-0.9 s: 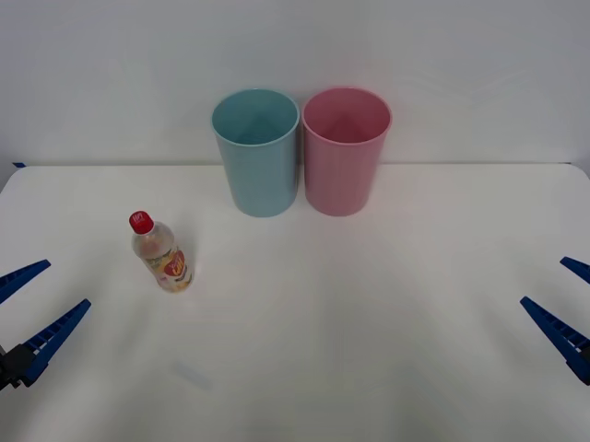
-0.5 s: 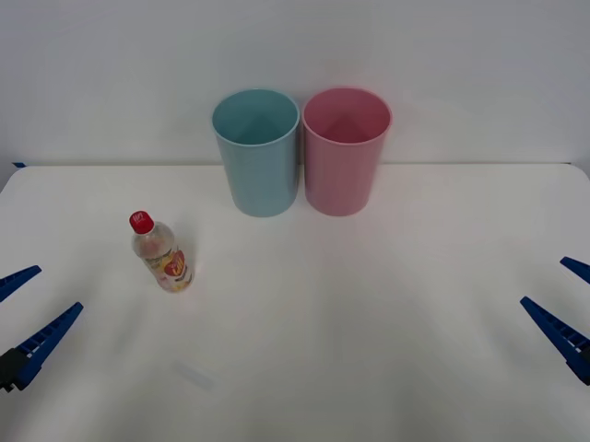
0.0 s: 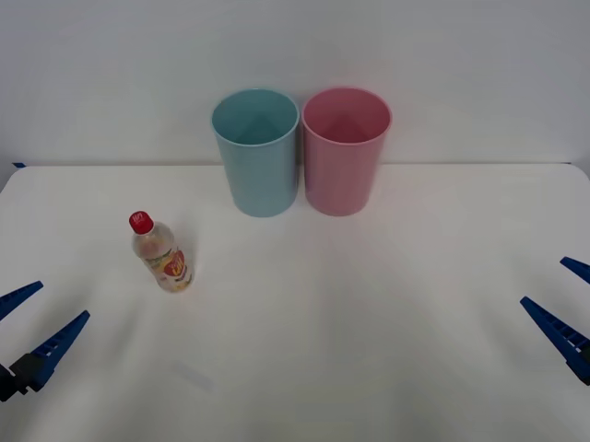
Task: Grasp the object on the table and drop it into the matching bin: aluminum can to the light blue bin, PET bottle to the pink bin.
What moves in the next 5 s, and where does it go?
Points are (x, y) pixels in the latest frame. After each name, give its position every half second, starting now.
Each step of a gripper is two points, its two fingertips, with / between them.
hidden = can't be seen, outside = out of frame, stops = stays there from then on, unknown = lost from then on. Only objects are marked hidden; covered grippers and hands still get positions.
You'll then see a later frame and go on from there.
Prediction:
clear PET bottle with red cap: (161, 253) (161, 253) (161, 253) (161, 253) (161, 253) (161, 253) (158, 249) (151, 242) (138, 217) (133, 167) (164, 107)
robot's left gripper: (82, 314)/(39, 286) (108, 322)/(64, 297) (136, 309)/(91, 290) (166, 286)/(122, 271) (182, 267)/(140, 252) (191, 254)/(151, 240) (182, 251)/(165, 245) (174, 248)/(165, 244) (165, 224)/(155, 220) (165, 174)/(156, 170) (195, 117)/(186, 113)

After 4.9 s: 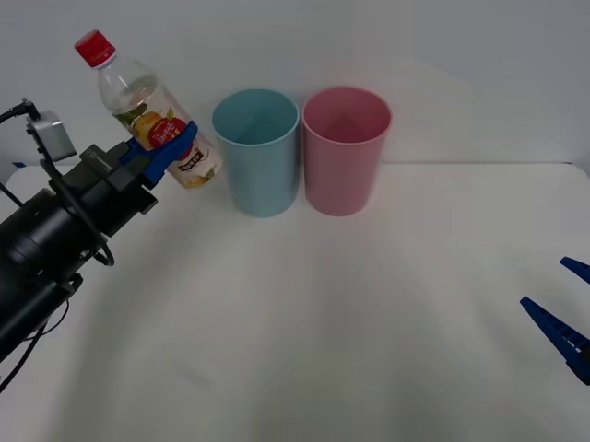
clear PET bottle with red cap: (153, 113) (238, 66) (296, 40) (337, 26) (348, 56) (345, 101) (341, 129) (338, 147) stops
robot's left gripper: (185, 124)/(176, 120) (262, 73)/(253, 69) (318, 36)/(307, 31) (357, 30)/(344, 25) (369, 32)/(355, 25) (392, 41)/(336, 17) (355, 50)/(304, 30) (269, 76)/(221, 57) (159, 120)/(115, 94) (90, 176)/(48, 139) (64, 221)/(27, 183)

